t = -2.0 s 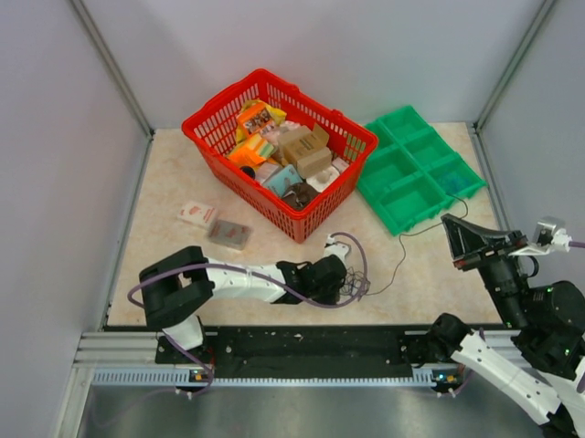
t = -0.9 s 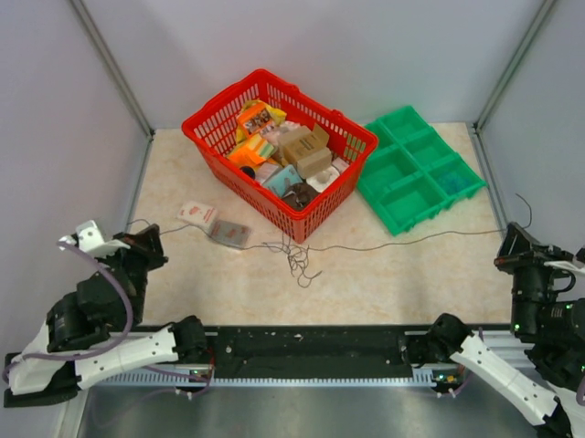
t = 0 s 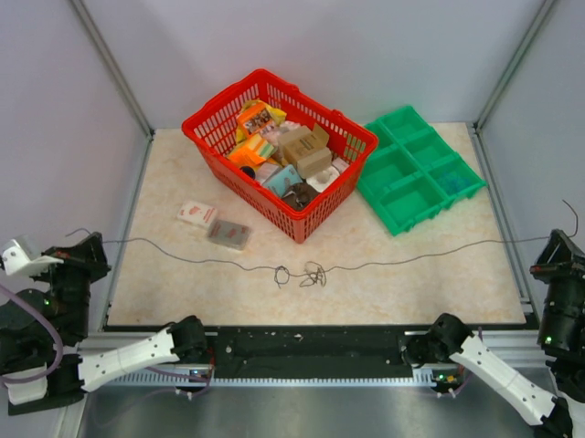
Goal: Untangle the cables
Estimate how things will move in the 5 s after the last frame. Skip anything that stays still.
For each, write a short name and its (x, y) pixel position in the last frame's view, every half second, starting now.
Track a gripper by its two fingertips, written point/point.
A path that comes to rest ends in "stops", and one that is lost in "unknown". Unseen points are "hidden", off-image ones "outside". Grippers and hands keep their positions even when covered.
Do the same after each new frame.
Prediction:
thin dark brown cable: (430, 254) (458, 255) (457, 262) (436, 258) (427, 258) (425, 258) (424, 257) (423, 258) (425, 254) (450, 247) (466, 247)
thin black cable: (301, 275) (300, 273) (287, 295) (310, 297) (322, 305) (321, 306) (321, 307) (321, 307) (308, 305) (293, 297) (292, 297)
thin purple cable: (198, 259) (173, 258) (163, 269) (250, 277) (299, 313) (302, 315) (303, 316) (303, 316) (301, 313) (294, 301) (294, 301)
robot's left gripper: (95, 233)/(95, 233) (87, 234)/(87, 234) (92, 231)/(92, 231) (241, 240)/(241, 240) (322, 300)/(322, 300) (348, 300)/(356, 306) (344, 297)/(353, 302) (340, 299)/(347, 302) (315, 277)/(315, 277) (273, 272)/(273, 272) (272, 274)/(272, 274)
robot's right gripper: (560, 229)/(561, 229) (570, 229)/(570, 230) (556, 224)/(556, 224) (505, 212)/(506, 212) (489, 213)/(489, 213) (483, 214)/(484, 214) (480, 215)/(480, 216) (478, 216)/(479, 216) (485, 217)/(486, 217) (558, 226)/(558, 226) (510, 211)/(511, 211)

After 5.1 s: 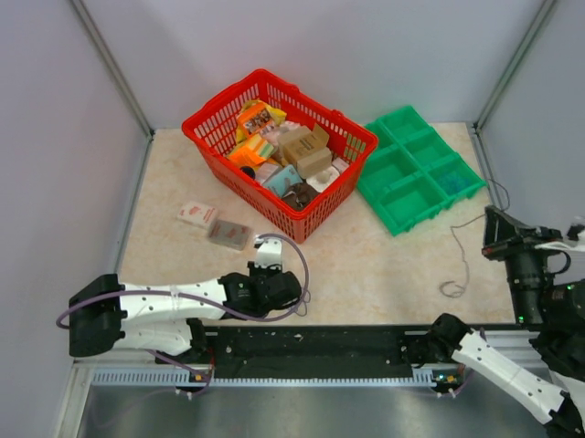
thin dark brown cable: (469, 246) (410, 250) (369, 254) (365, 258) (365, 260) (352, 256) (353, 248) (363, 209) (414, 183) (427, 171) (419, 175)
robot's right gripper: (491, 205)/(491, 205) (429, 204)/(429, 204) (365, 238)/(365, 238) (363, 246)/(363, 246) (355, 257)/(378, 261) (352, 264)/(371, 268) (357, 253)/(357, 254) (387, 175)/(387, 175) (429, 129)/(429, 129) (451, 88)/(451, 88) (425, 119)/(426, 119)

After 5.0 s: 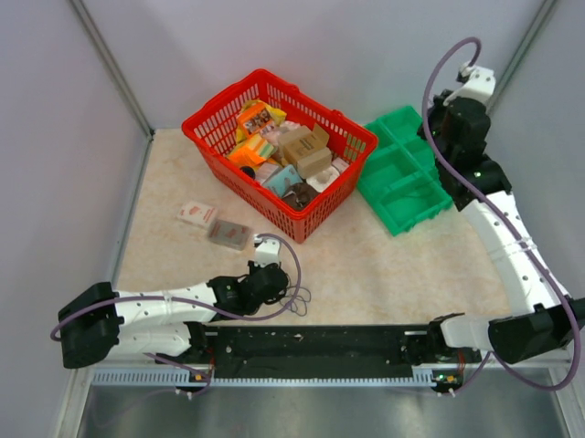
thin dark brown cable: (420, 174) (413, 191) (407, 194) (404, 194) (408, 200) (407, 204) stops
thin black cable: (292, 297) (292, 297) (292, 297) (292, 297) (292, 297) (292, 297) (292, 297) (292, 297) (294, 295) (300, 283) (309, 259)
thin purple cable: (294, 299) (294, 299) (294, 299) (294, 299) (294, 299) (294, 299) (294, 299) (294, 299) (295, 299) (300, 290) (308, 263)
robot's left gripper: (276, 277)/(276, 277) (276, 277)/(276, 277) (276, 277)/(276, 277) (276, 276)/(276, 276) (276, 276)/(276, 276) (276, 276)/(276, 276) (276, 276)/(276, 276) (276, 276)/(276, 276) (281, 277)/(281, 277) (296, 268)/(296, 268) (305, 251)/(305, 251)
robot's right gripper: (429, 111)/(430, 111) (413, 152)/(414, 152) (397, 149)/(397, 149) (391, 137)/(391, 137) (430, 164)/(430, 164) (415, 195)/(415, 195) (408, 186)/(427, 191) (369, 224)/(389, 225) (326, 293)/(341, 290) (318, 301)/(329, 295) (319, 279)/(331, 265)

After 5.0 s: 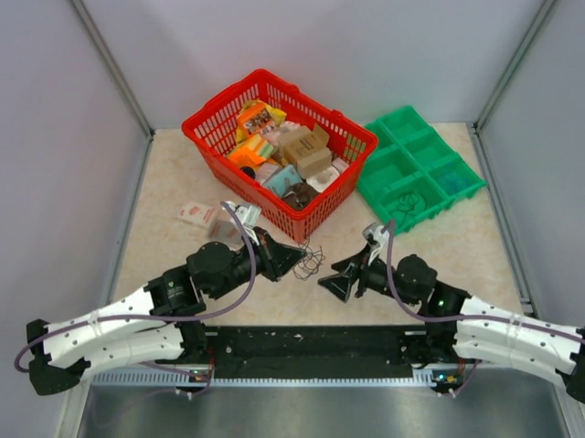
thin black cable: (309, 259) (314, 271) (316, 278) (317, 271) (322, 268) (328, 272) (333, 276) (331, 273) (336, 265) (428, 240) (392, 239)
thin purple cable: (308, 263) (312, 279) (314, 288) (315, 287) (319, 287) (328, 291) (334, 296) (329, 291) (316, 291) (269, 280) (248, 272)
robot's left gripper: (305, 251)/(305, 251) (314, 258)/(314, 258) (318, 261)/(318, 261) (302, 261)/(312, 266) (293, 273)/(302, 276) (305, 279)/(314, 281) (322, 284)/(329, 285) (329, 287)/(335, 291) (330, 289)/(330, 289) (274, 275)/(274, 275) (253, 269)/(253, 269)
robot's right gripper: (319, 280)/(331, 266) (314, 259)/(328, 243) (310, 249)/(317, 238) (324, 244)/(324, 244) (336, 242)/(336, 242) (335, 244)/(335, 244) (336, 245)/(336, 245) (338, 245)/(338, 244) (345, 242)/(345, 242) (453, 223)/(454, 224) (425, 222)/(425, 222)

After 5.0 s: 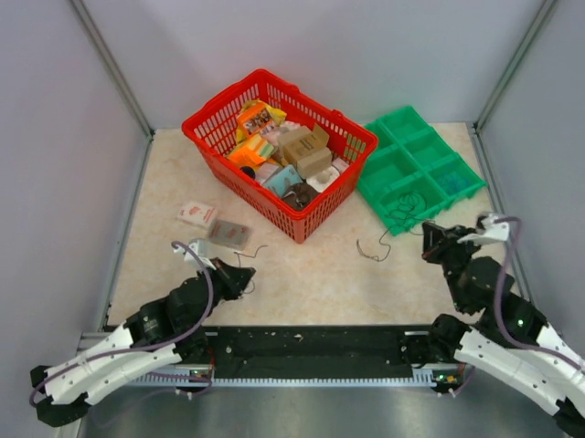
thin black cable: (391, 239) (407, 226) (421, 207) (411, 207) stops
thin purple cable: (245, 272) (276, 281) (279, 287) (279, 283) (279, 282) (279, 283) (280, 286) (287, 292) (297, 296) (299, 297) (302, 297)
robot's left gripper: (252, 269)/(252, 269) (283, 286)/(283, 286) (281, 290)/(281, 290) (283, 284)/(283, 284) (283, 282)/(283, 282) (282, 284)/(282, 284) (282, 287)/(282, 287) (293, 293)/(293, 293) (306, 302)/(306, 302) (311, 302)/(311, 302) (312, 302)/(312, 302)
robot's right gripper: (426, 222)/(426, 222) (426, 193)/(426, 193) (439, 176)/(440, 176) (433, 206)/(433, 206) (427, 194)/(427, 194) (420, 203)/(423, 204) (406, 203)/(429, 211) (326, 288)/(338, 277) (316, 287)/(326, 273) (309, 283)/(315, 274) (307, 283)/(308, 283)

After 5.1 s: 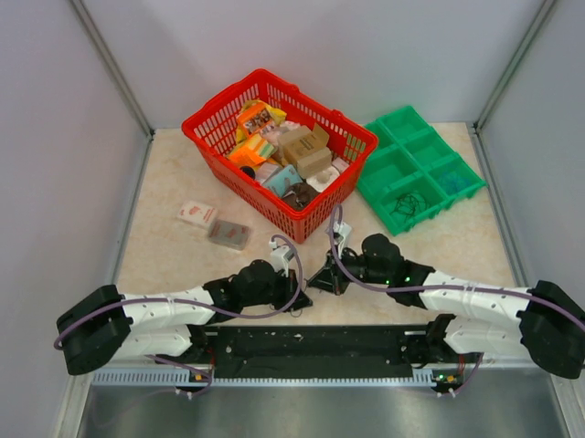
thin purple cable: (303, 297) (311, 290) (308, 301) (306, 305) (300, 309) (300, 309) (304, 308) (343, 246) (391, 203) (396, 170) (386, 166)
robot's left gripper: (312, 302)/(312, 302) (322, 283)/(322, 283) (306, 300)/(306, 300) (299, 284)/(310, 286) (268, 284)/(277, 284) (262, 289)/(270, 287) (261, 288)/(269, 286) (262, 287)/(270, 285) (262, 288)/(270, 286) (264, 284)/(271, 282) (264, 283)/(271, 281)
robot's right gripper: (307, 283)/(307, 283) (355, 236)/(355, 236) (389, 197)/(390, 196) (329, 273)/(347, 261) (309, 304)/(330, 289) (290, 316)/(308, 293) (299, 311)/(308, 298) (324, 266)/(324, 265) (411, 201)/(411, 201) (399, 147)/(399, 147) (391, 163)/(391, 163)

